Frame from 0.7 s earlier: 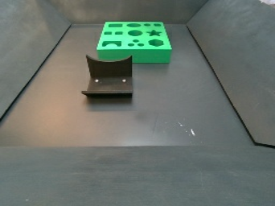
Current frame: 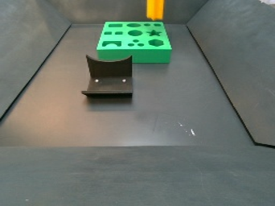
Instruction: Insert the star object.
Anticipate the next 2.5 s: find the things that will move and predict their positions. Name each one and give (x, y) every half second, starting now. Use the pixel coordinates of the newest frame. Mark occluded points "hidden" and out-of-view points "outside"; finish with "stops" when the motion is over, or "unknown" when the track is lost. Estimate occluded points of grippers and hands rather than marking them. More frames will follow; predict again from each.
orange star peg: (155, 8) (155, 11) (155, 14) (155, 16) stops

